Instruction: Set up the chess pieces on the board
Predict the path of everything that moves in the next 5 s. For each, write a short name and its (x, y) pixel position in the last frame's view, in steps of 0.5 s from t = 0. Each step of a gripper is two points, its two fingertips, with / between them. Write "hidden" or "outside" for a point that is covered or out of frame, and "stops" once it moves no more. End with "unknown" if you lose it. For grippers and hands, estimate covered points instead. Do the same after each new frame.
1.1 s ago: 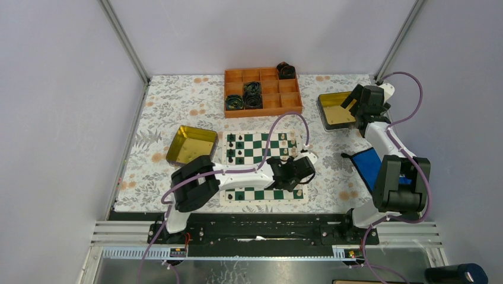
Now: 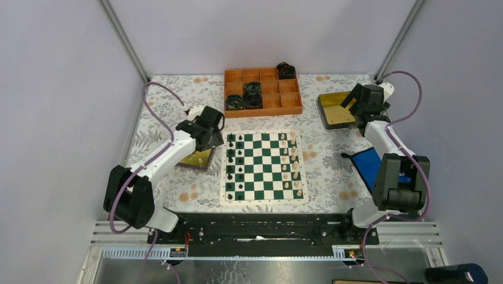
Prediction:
robot's left gripper: (194, 149)/(214, 142) (189, 155)/(205, 147) (194, 160)/(206, 153) (198, 159)/(202, 156) (200, 156)/(201, 155) (198, 142)/(199, 141) (247, 153)/(248, 153) (270, 177)/(272, 178) (285, 185)/(286, 186) (290, 189)/(291, 190) (288, 190)/(289, 191)

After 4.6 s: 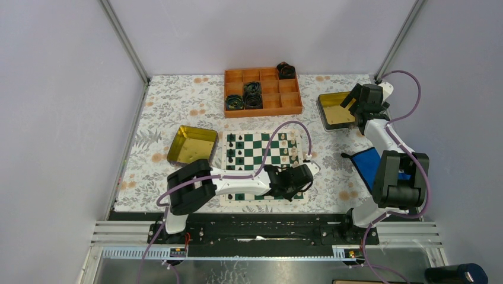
robot's left gripper: (290, 190)/(290, 191) (288, 190)/(289, 191) (286, 188)/(290, 192) (285, 189)/(290, 194) (286, 190)/(290, 194) (287, 192)/(290, 195) (285, 190)/(291, 196) (280, 178)/(289, 185) (209, 134)/(230, 130) (172, 143)/(193, 132) (171, 145)/(191, 134)
robot's right gripper: (348, 102)/(366, 114) (348, 102)/(366, 114) (348, 102)/(366, 114) (348, 103)/(366, 114) (348, 104)/(366, 115) (348, 103)/(366, 115) (348, 103)/(366, 115) (347, 102)/(365, 114) (342, 96)/(360, 107) (333, 102)/(352, 112) (331, 107)/(351, 115)

